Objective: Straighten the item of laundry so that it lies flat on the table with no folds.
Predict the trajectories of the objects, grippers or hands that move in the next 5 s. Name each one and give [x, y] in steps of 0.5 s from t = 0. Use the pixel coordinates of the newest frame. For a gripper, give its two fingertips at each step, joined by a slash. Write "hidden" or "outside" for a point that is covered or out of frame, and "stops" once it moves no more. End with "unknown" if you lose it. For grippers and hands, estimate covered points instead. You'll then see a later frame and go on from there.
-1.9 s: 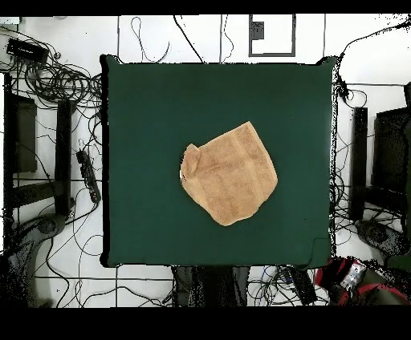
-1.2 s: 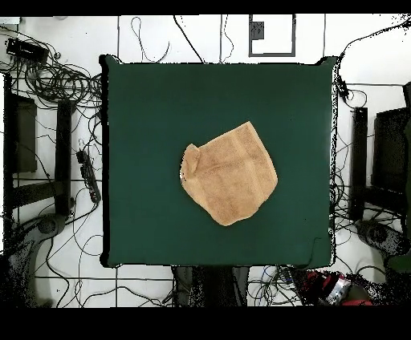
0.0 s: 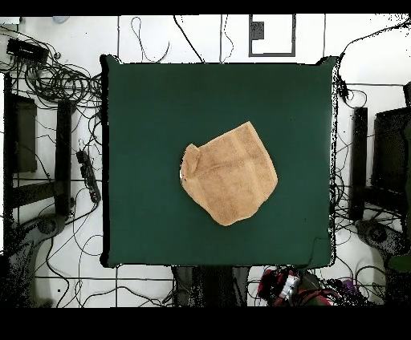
gripper: [287, 271]/[304, 280] [284, 269]/[301, 277] [277, 256]/[293, 263] [262, 239]/[277, 243] [253, 228]/[267, 232] [240, 228]/[254, 231] [241, 230]/[254, 234] [242, 228]/[255, 232] [240, 226]/[252, 230] [240, 222]/[252, 225] [243, 215]/[254, 219]

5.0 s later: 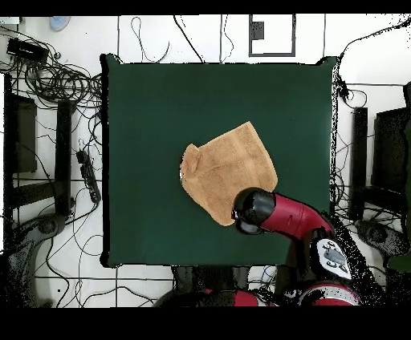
gripper: [243, 215]/[255, 219] [245, 215]/[257, 219] [244, 213]/[256, 218] [240, 209]/[252, 213] [231, 204]/[243, 208] [223, 198]/[236, 202] [221, 188]/[234, 192] [224, 187]/[236, 192] [219, 188]/[231, 194] [202, 190]/[214, 194] [198, 189]/[209, 196]

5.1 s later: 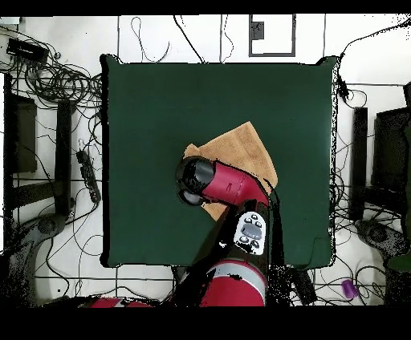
gripper: [200, 188]/[211, 194] [208, 178]/[219, 185] [211, 164]/[222, 171] [210, 151]/[221, 157] [207, 156]/[218, 161] [204, 154]/[215, 160] [198, 152]/[209, 158] [196, 148]/[207, 154] [196, 145]/[207, 151] [197, 143]/[207, 149] [189, 144]/[200, 150]

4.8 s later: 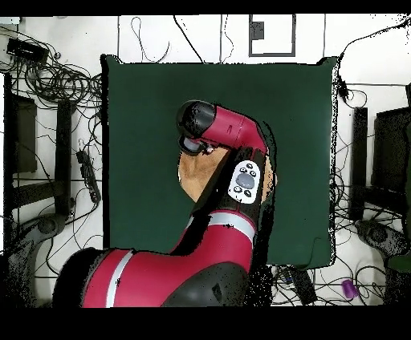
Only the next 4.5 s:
gripper: [197, 143]/[207, 150] [189, 144]/[199, 150] [184, 145]/[194, 152] [184, 145]/[194, 152] [188, 148]/[190, 150] [189, 149]/[189, 149] [189, 149]/[189, 149] [185, 148]/[185, 148] [178, 147]/[178, 147] [177, 147]/[177, 147]

